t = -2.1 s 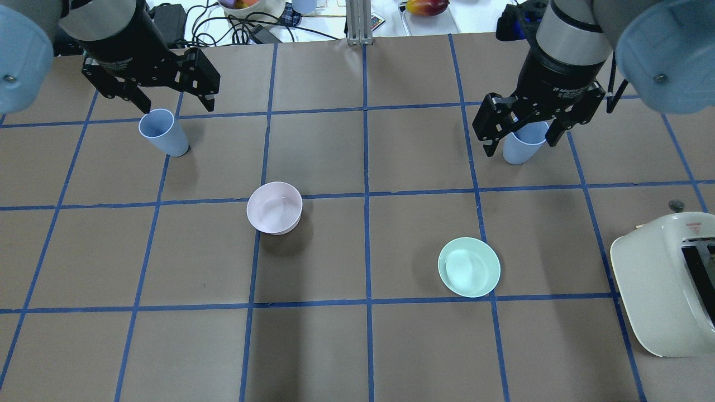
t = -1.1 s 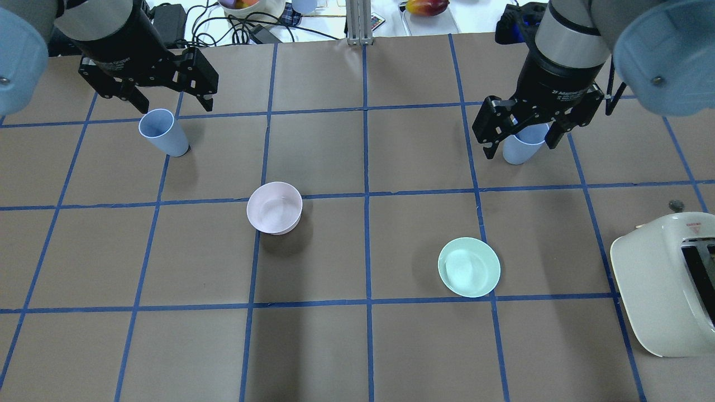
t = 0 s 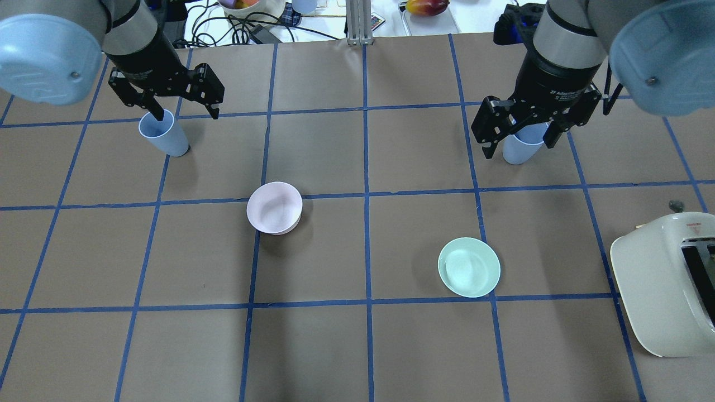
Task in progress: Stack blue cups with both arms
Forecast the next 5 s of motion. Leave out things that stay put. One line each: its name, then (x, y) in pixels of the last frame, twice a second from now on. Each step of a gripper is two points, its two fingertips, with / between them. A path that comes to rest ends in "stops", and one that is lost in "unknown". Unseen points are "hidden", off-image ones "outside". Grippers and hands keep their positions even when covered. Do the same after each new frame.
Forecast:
light blue cup: (164, 133) (164, 133) (164, 133) (164, 133) (164, 127) (185, 107) (244, 89) (320, 96) (350, 110) (367, 122) (365, 126)
light blue cup: (525, 138) (525, 138) (525, 138) (525, 138) (525, 138) (525, 138) (525, 138) (525, 138) (530, 134) (534, 127) (532, 115)
robot's left gripper: (164, 117)/(215, 115) (164, 110)/(204, 112) (156, 124)/(193, 127) (163, 131)/(188, 133) (176, 129)/(177, 129) (194, 103)/(196, 103) (257, 80)/(259, 80) (332, 85)/(334, 84) (379, 109)/(381, 109) (381, 117)/(383, 116) (379, 122)/(381, 121)
robot's right gripper: (488, 153)/(544, 144) (490, 153)/(546, 144) (500, 135)/(554, 128) (526, 105)/(573, 103) (522, 95)/(563, 89) (528, 113)/(567, 107) (532, 129)/(569, 125) (538, 134)/(558, 132) (548, 136)/(550, 135) (553, 121)/(555, 121) (550, 109)/(552, 109)

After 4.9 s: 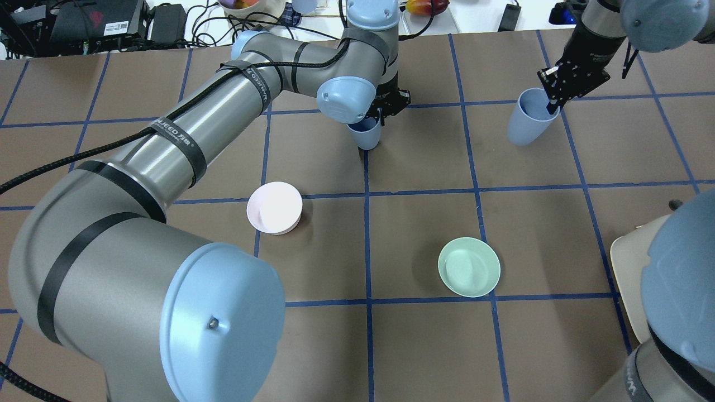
light blue cup: (533, 116) (530, 106) (507, 101) (457, 90) (401, 81) (384, 86) (366, 91) (365, 98) (365, 105) (365, 111) (365, 112)
robot's left gripper: (379, 121)/(381, 121) (375, 123)/(385, 122) (348, 105)/(383, 100) (273, 75)/(317, 73) (208, 81)/(258, 81) (193, 102)/(247, 103) (186, 126)/(241, 127) (186, 118)/(242, 116) stops
robot's right gripper: (552, 110)/(554, 110) (550, 99)/(552, 99) (529, 97)/(531, 97) (483, 88)/(486, 88) (414, 80)/(416, 80) (389, 84)/(391, 85) (384, 91)/(386, 91) (384, 93)/(386, 94) (377, 91)/(395, 96) (393, 72)/(438, 80) (441, 81)/(492, 82)

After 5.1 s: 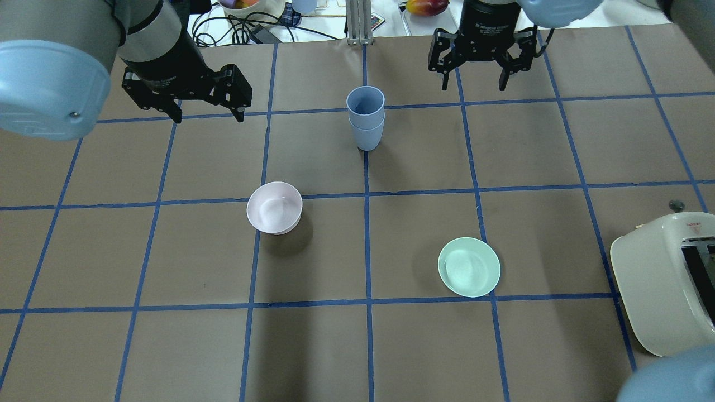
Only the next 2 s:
robot's right gripper: (446, 86)/(497, 86) (479, 127)/(535, 130) (481, 133)/(539, 137) (487, 130)/(546, 130) (491, 130)/(551, 129)

